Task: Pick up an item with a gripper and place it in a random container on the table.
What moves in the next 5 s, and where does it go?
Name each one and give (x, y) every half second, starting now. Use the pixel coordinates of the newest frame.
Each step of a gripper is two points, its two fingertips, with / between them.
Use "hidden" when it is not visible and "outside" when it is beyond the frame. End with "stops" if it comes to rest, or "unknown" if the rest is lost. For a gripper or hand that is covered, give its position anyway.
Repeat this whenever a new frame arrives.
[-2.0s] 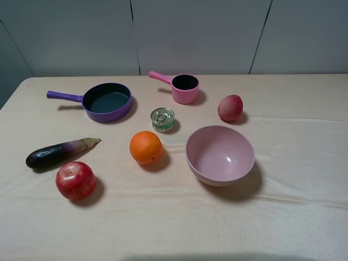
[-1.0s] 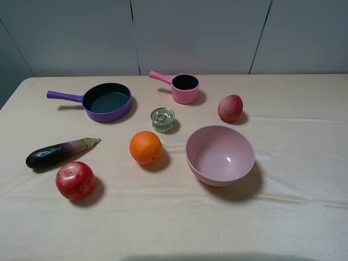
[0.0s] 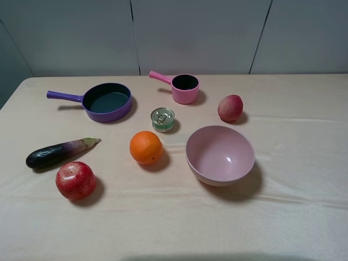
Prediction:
black robot gripper: outside outside outside outside (57, 159)/(29, 134) (89, 156)/(80, 128) (112, 154)/(112, 130) (129, 154)/(132, 132) (146, 154)/(153, 135) (155, 156)/(160, 141) (160, 164)/(164, 150)

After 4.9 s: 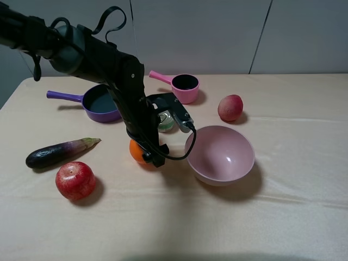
orange: (146, 147) (146, 147) (146, 148) (146, 144) (157, 118) (173, 78) (181, 39) (186, 38) (188, 48) (187, 61) (187, 67)
black robot gripper: (160, 164)/(164, 149) (159, 167)/(164, 152) (157, 164)/(162, 149) (157, 160)/(162, 145) (170, 133)/(175, 116) (188, 91)/(191, 73) (195, 55)/(196, 39) (198, 58)/(199, 43) (200, 70)/(200, 55) (200, 83)/(200, 67) (200, 87)/(200, 73)

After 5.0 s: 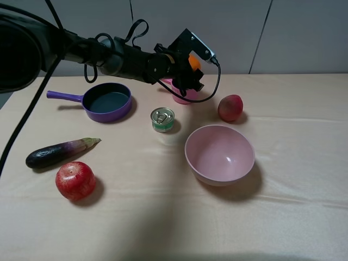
orange: (187, 67) (187, 67) (185, 79) stops
black robot gripper: (200, 88)/(200, 73) (200, 88)/(200, 73) (200, 88)/(201, 73) (200, 86)/(204, 73) (200, 85)/(204, 72) (197, 79)/(204, 66) (175, 79)/(184, 61) (142, 95)/(143, 71) (102, 123)/(87, 91) (61, 152)/(31, 110) (27, 201)/(5, 160)

